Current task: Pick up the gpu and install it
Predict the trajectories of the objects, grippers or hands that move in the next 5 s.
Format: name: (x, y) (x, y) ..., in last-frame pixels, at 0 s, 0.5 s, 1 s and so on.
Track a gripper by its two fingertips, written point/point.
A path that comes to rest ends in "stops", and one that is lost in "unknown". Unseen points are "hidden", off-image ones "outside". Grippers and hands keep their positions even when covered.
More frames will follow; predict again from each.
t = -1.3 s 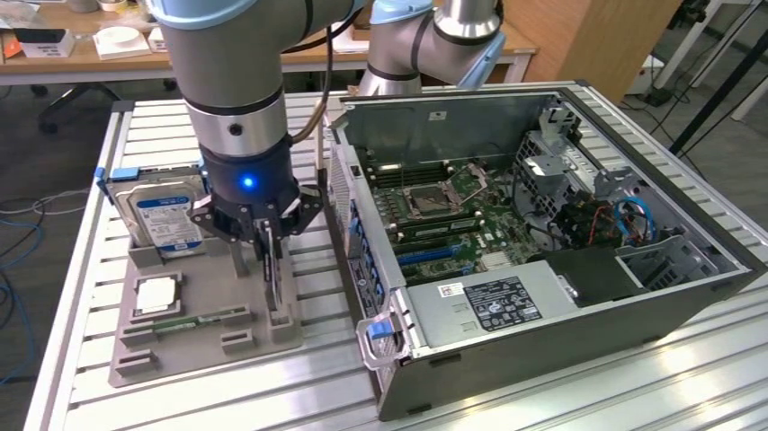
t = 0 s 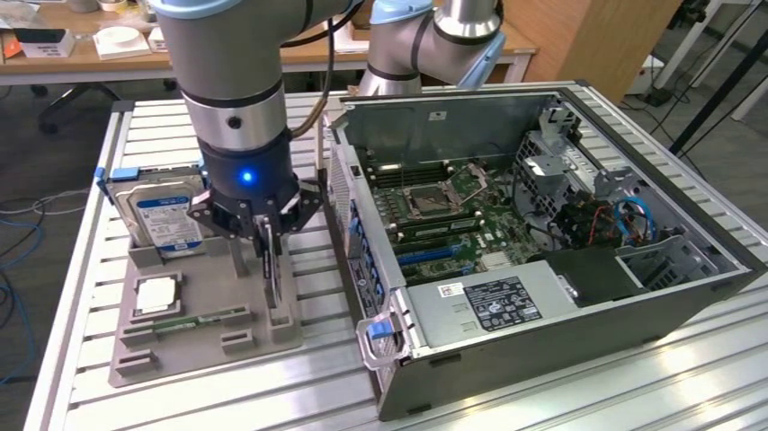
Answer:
graphics card: (271, 260) (271, 259) (271, 258) (270, 257) (270, 254) (269, 251) (269, 248) (268, 245) stops
gripper: (277, 251)/(262, 253) (276, 250)/(262, 252) (276, 249)/(262, 251) (276, 249)/(262, 251) (276, 248)/(262, 249) (276, 244)/(261, 246) (275, 240)/(260, 242) (274, 235)/(259, 237) stops

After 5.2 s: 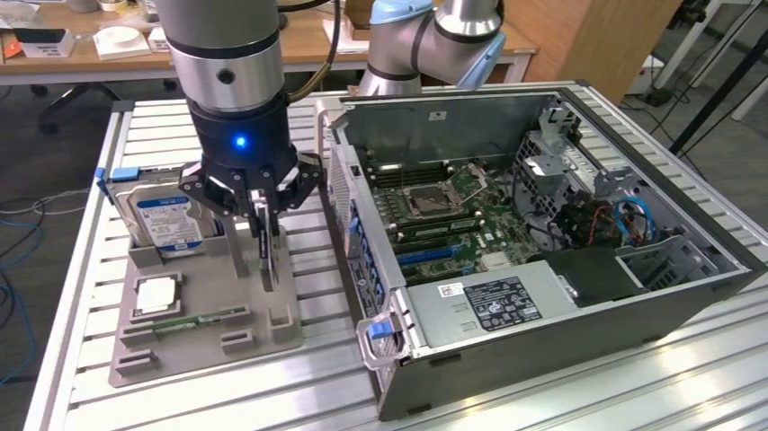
graphics card: (266, 241) (266, 236) (265, 232) (264, 228) (263, 223) (262, 218) (262, 211) (261, 204) (260, 197) (259, 189) (258, 180)
gripper: (274, 231)/(259, 233) (274, 230)/(258, 231) (273, 225)/(257, 226) (272, 219)/(256, 221) (272, 214)/(256, 216) (271, 209)/(254, 210) (270, 202)/(253, 204) (269, 196)/(252, 198) (268, 189)/(251, 190) (267, 180)/(249, 182) (266, 172)/(248, 173)

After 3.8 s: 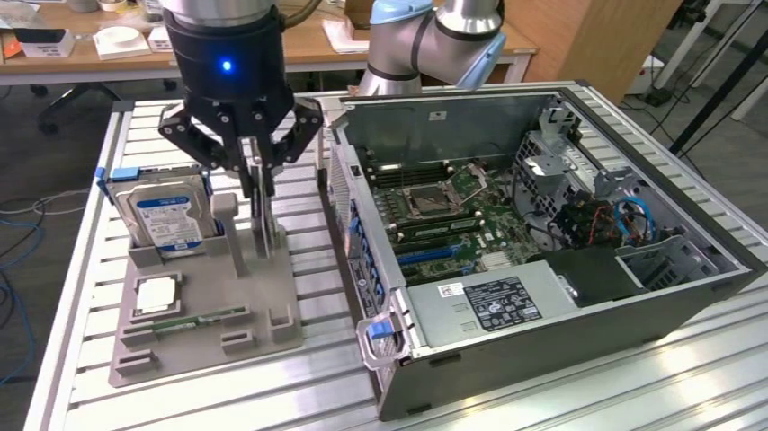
graphics card: (260, 200) (259, 192) (258, 184) (257, 175) (256, 167) (256, 163) (256, 162) (258, 162) (264, 162) (269, 160) (274, 159)
gripper: (268, 192)/(251, 193) (267, 184)/(250, 185) (266, 175)/(248, 177) (265, 166)/(247, 168) (264, 157)/(245, 159) (263, 152)/(244, 154) (263, 152)/(244, 154) (266, 152)/(247, 153) (272, 152)/(253, 153) (278, 151)/(259, 152) (283, 150)/(265, 152)

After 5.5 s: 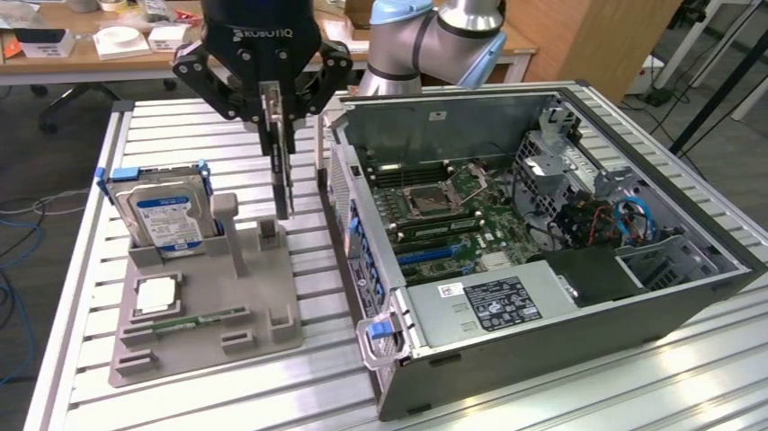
graphics card: (280, 158) (284, 157) (289, 157) (294, 156) (299, 156) (302, 155) (305, 154) (308, 154) (311, 154) stops
gripper: (288, 150)/(270, 151) (293, 149)/(275, 151) (298, 149)/(280, 150) (302, 149)/(284, 150) (306, 148)/(288, 149) (310, 148)/(292, 149) (312, 148)/(295, 149) (315, 147)/(297, 149) (318, 147)/(300, 148) stops

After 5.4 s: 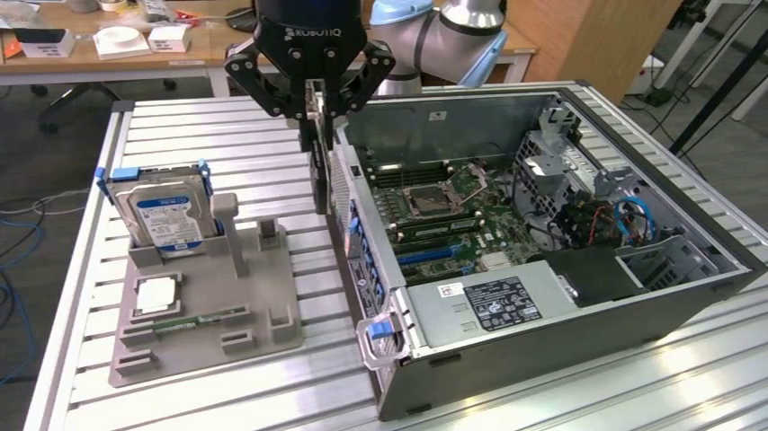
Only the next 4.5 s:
graphics card: (319, 153) (322, 153) (324, 153) (327, 152) (329, 152) (332, 152) (336, 151) (344, 151) (350, 150) (355, 150)
gripper: (325, 146)/(308, 148) (328, 146)/(310, 147) (330, 146)/(313, 147) (332, 146)/(315, 147) (335, 145)/(317, 147) (337, 145)/(320, 146) (341, 145)/(324, 146) (348, 144)/(331, 145) (354, 144)/(337, 145) (359, 143)/(342, 144)

